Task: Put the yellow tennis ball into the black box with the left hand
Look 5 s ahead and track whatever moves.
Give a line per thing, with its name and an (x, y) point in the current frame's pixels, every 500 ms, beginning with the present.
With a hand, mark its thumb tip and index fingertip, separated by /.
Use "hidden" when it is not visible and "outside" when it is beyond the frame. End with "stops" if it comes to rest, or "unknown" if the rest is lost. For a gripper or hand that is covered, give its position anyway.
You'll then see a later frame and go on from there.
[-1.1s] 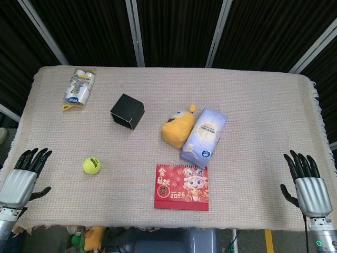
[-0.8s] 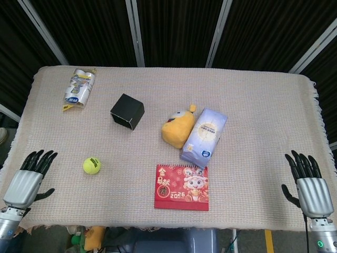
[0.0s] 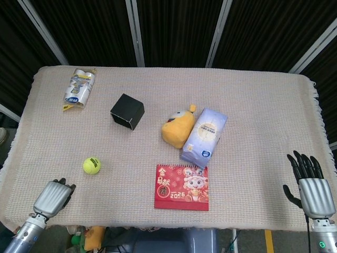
yellow tennis ball: (92, 166) (92, 166) (92, 165) (94, 161) (98, 154) (103, 149) (106, 147) (109, 144) (114, 140) (123, 132) (125, 131)
left robot hand: (70, 197)/(74, 187) (78, 192)/(84, 182) (88, 189)/(94, 179) (90, 184)/(95, 174) (93, 179)/(100, 168) (96, 174)/(103, 162) (98, 171)/(105, 158) (101, 167)/(108, 154) (106, 165)/(113, 150) (108, 161)/(116, 145) (114, 159)/(122, 141)

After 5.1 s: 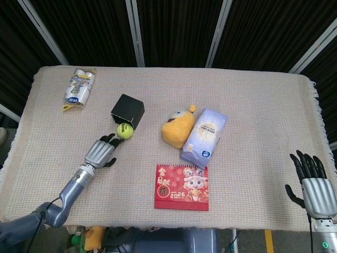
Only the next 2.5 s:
yellow tennis ball: (125, 131) (125, 131) (127, 126) (129, 120) (130, 116) (130, 116)
left robot hand: (115, 159)/(124, 140) (122, 161)/(131, 142) (124, 155)/(134, 135) (125, 149)/(134, 127) (118, 156)/(127, 131) (103, 172)/(114, 144)

